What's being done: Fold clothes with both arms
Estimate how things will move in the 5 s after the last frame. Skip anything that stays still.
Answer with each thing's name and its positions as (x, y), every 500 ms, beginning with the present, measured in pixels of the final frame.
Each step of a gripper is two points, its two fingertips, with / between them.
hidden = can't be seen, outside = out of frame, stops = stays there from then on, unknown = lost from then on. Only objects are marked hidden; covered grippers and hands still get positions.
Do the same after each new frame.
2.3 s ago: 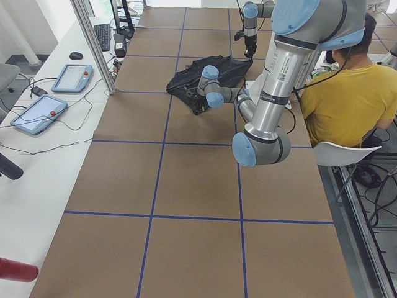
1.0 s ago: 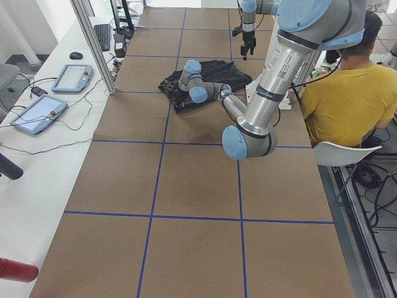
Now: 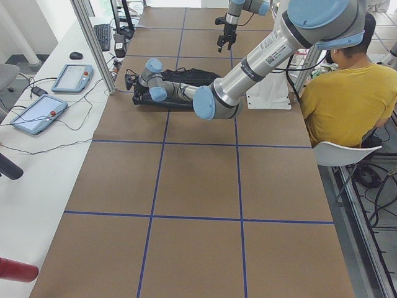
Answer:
black t-shirt: (180, 89) (180, 90) (180, 90) (181, 90) (181, 90) (181, 90) (183, 89) (189, 88) stops
robot's left gripper: (135, 99)/(135, 99) (129, 99)/(129, 91) (140, 109)/(140, 96) (144, 114)/(143, 100) stops
robot's right gripper: (220, 53)/(228, 51) (214, 59)/(223, 57) (219, 72)/(223, 66) (225, 82)/(223, 74) (226, 83)/(224, 79) (225, 80)/(225, 80) (229, 77)/(229, 77) (232, 77)/(232, 77) (228, 78)/(227, 70) (226, 78)/(225, 70) (224, 80)/(223, 74)

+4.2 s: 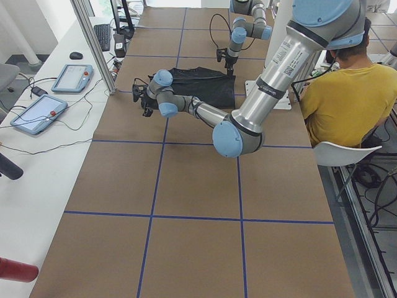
robot's right gripper: (227, 78)/(226, 69) (225, 79)/(224, 73) (224, 80)/(222, 74) (221, 77)/(221, 76) (220, 75)/(220, 75) (225, 76)/(225, 76) (224, 75)/(224, 70) (220, 72)/(220, 63) (210, 80)/(211, 70) (210, 81)/(211, 71) (212, 75)/(212, 65)

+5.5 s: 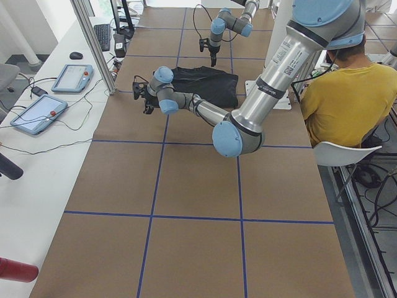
robot's right gripper: (213, 67)/(212, 57) (201, 72)/(201, 62) (196, 81)/(197, 70) (199, 82)/(199, 71) (199, 80)/(199, 69) (200, 73)/(199, 63) (200, 68)/(201, 58) (206, 73)/(214, 67) (215, 72)/(225, 70) (220, 74)/(230, 72) (223, 75)/(231, 74)

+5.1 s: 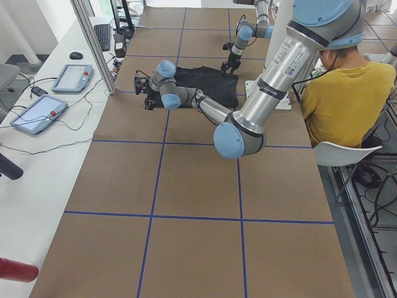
robot's left gripper: (146, 108)/(145, 94) (146, 109)/(145, 94) (146, 109)/(145, 95) (146, 109)/(145, 94) (147, 109)/(145, 94) (147, 109)/(145, 94) (153, 105)/(150, 90) (185, 96)/(180, 81) (215, 99)/(209, 86) (232, 105)/(226, 94) (237, 106)/(232, 97)

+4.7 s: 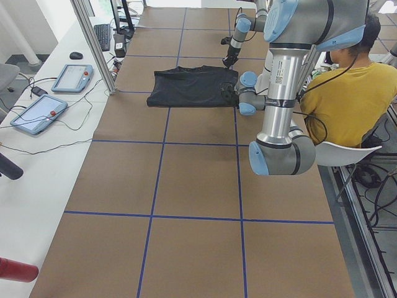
black t-shirt: (194, 87) (194, 87) (194, 87) (191, 86) (188, 86) (184, 85) (181, 84) (178, 84) stops
robot's left gripper: (234, 106)/(229, 96) (237, 105)/(233, 98) (236, 102)/(236, 102) (237, 95)/(237, 94) (224, 84)/(224, 84) (199, 78)/(199, 78) (174, 84)/(174, 83) (149, 98)/(147, 92) (146, 100)/(143, 86) (150, 98)/(149, 84) (153, 106)/(154, 92)
robot's right gripper: (226, 71)/(226, 71) (226, 71)/(226, 71) (226, 71)/(226, 71) (227, 68)/(227, 68) (223, 56)/(223, 55) (204, 53)/(204, 53) (183, 59)/(184, 59) (160, 65)/(163, 64) (152, 62)/(163, 59) (163, 59)/(173, 56) (178, 73)/(184, 69)

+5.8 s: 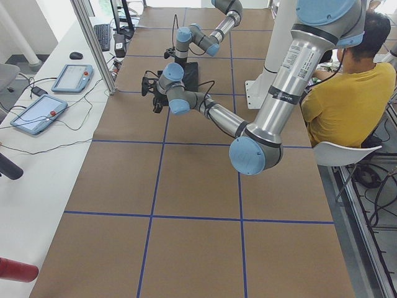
robot's left gripper: (155, 111)/(156, 96) (156, 112)/(156, 96) (156, 113)/(157, 98) (156, 114)/(157, 99) (157, 114)/(157, 99) (157, 115)/(158, 100) (158, 117)/(158, 102) (157, 116)/(158, 101) (152, 122)/(155, 107) (146, 144)/(154, 129) (142, 169)/(155, 153)
robot's right gripper: (176, 81)/(176, 81) (156, 83)/(156, 83) (143, 78)/(143, 78) (155, 80)/(155, 80) (174, 86)/(174, 86) (163, 91)/(163, 91) (150, 89)/(150, 89) (143, 80)/(143, 80) (144, 66)/(144, 66) (165, 40)/(165, 40) (176, 17)/(176, 17)

